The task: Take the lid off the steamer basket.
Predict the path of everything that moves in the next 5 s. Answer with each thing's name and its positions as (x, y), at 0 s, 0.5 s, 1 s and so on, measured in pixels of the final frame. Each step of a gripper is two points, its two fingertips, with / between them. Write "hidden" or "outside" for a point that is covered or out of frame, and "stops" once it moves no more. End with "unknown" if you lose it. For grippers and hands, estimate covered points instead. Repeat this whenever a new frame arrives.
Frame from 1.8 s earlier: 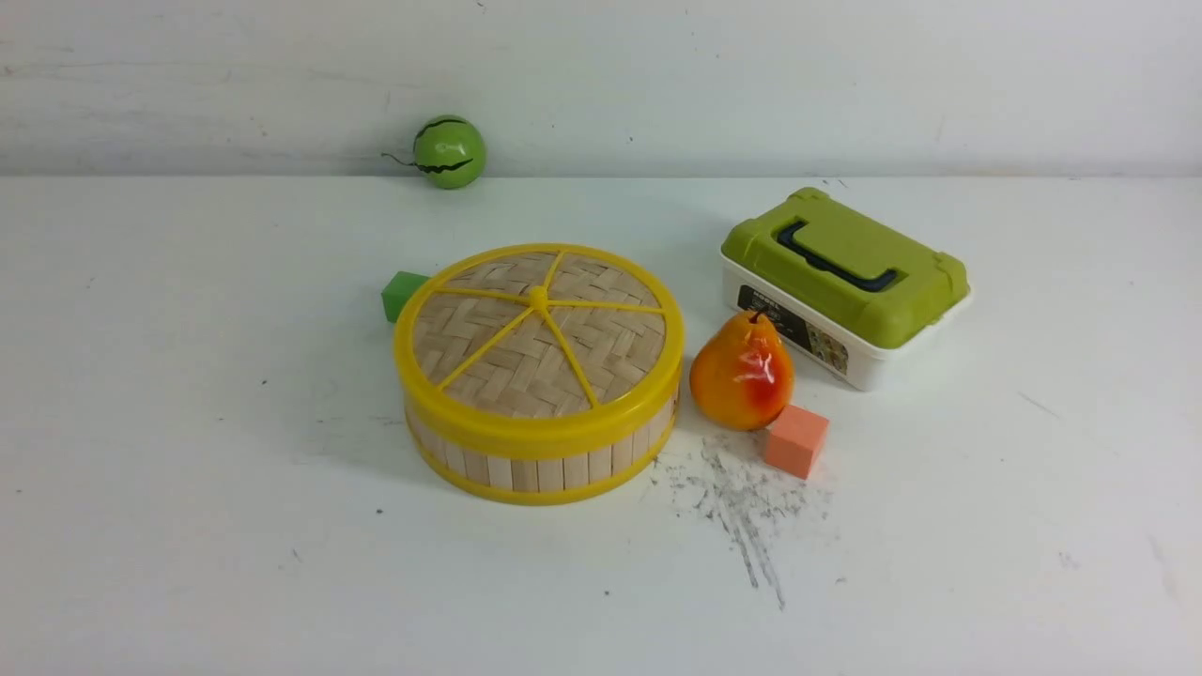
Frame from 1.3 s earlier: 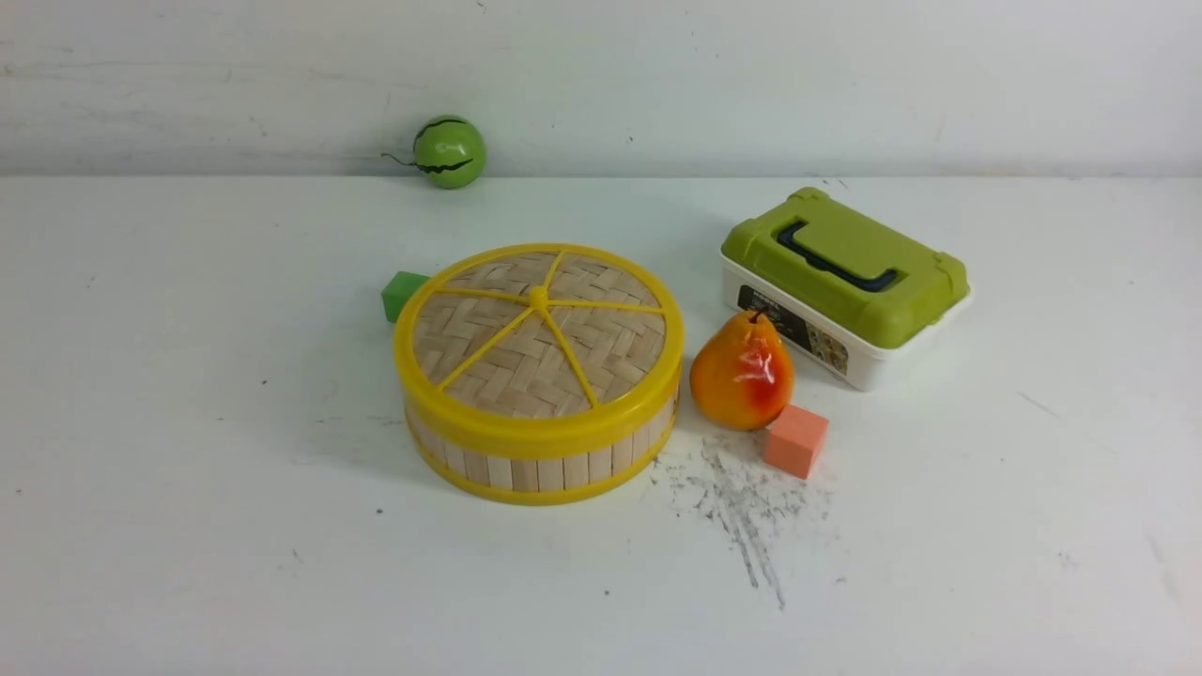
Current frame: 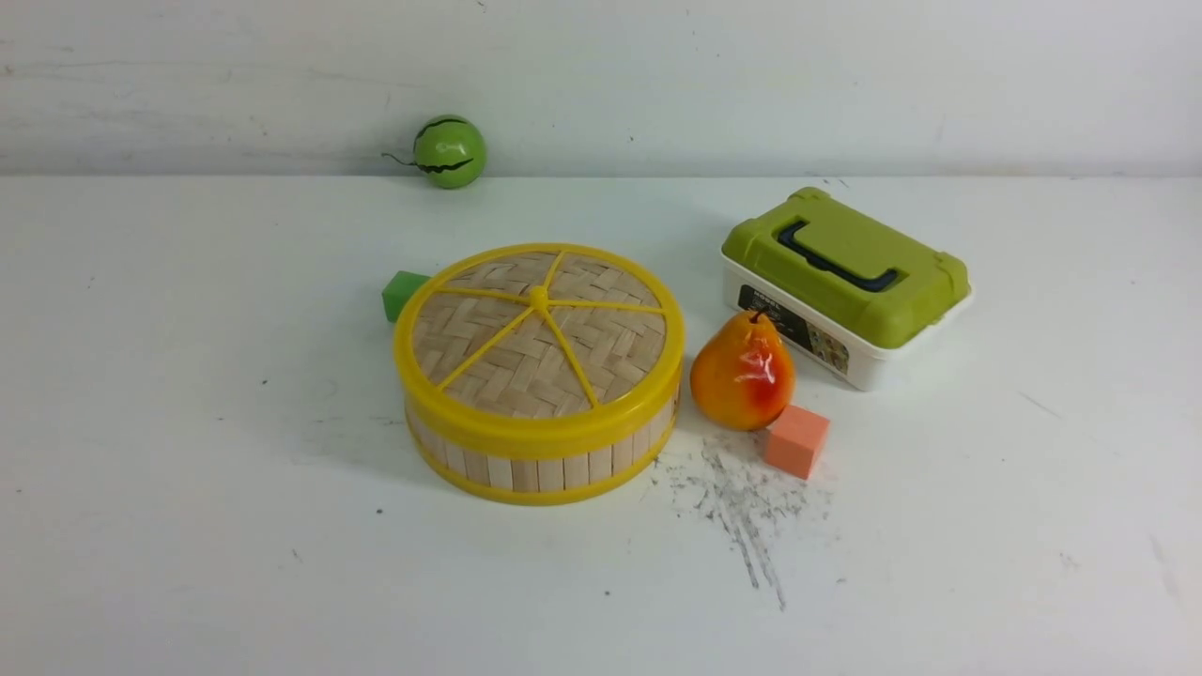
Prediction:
woven steamer lid with yellow rim: (539, 344) (539, 344) (539, 344) (539, 344) (539, 344) (539, 344) (539, 344) (539, 344) (539, 344) (463, 210) (280, 172)
robot's left gripper: outside outside (239, 534)/(239, 534) (423, 377)/(423, 377) (537, 357)/(537, 357) (549, 267)/(552, 267) (538, 260)/(588, 265) (518, 297)/(563, 302) (534, 297)/(550, 299) (493, 146)/(512, 148) (224, 11)/(249, 14)

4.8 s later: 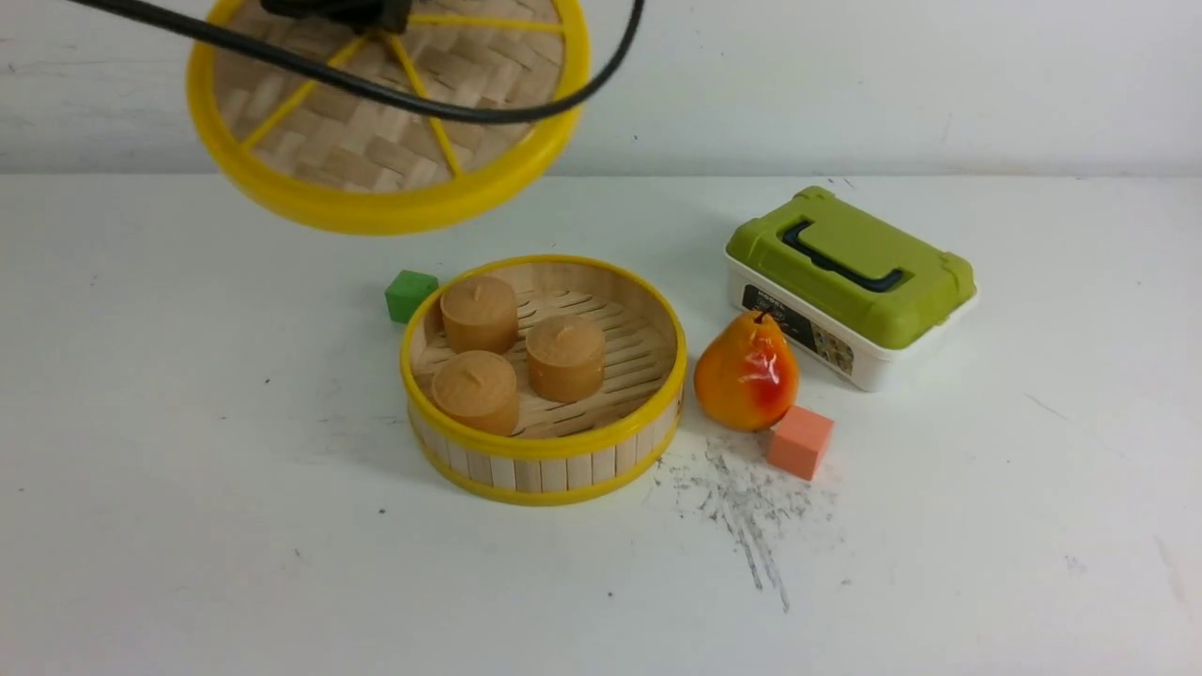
woven steamer lid with yellow rim: (387, 84) (120, 304) (195, 453) stops
robot's left gripper: (365, 4)/(387, 7) (88, 243)/(111, 242) (177, 409)/(199, 405) (165, 287)/(227, 271) outside outside (16, 482)/(16, 482) outside outside stops

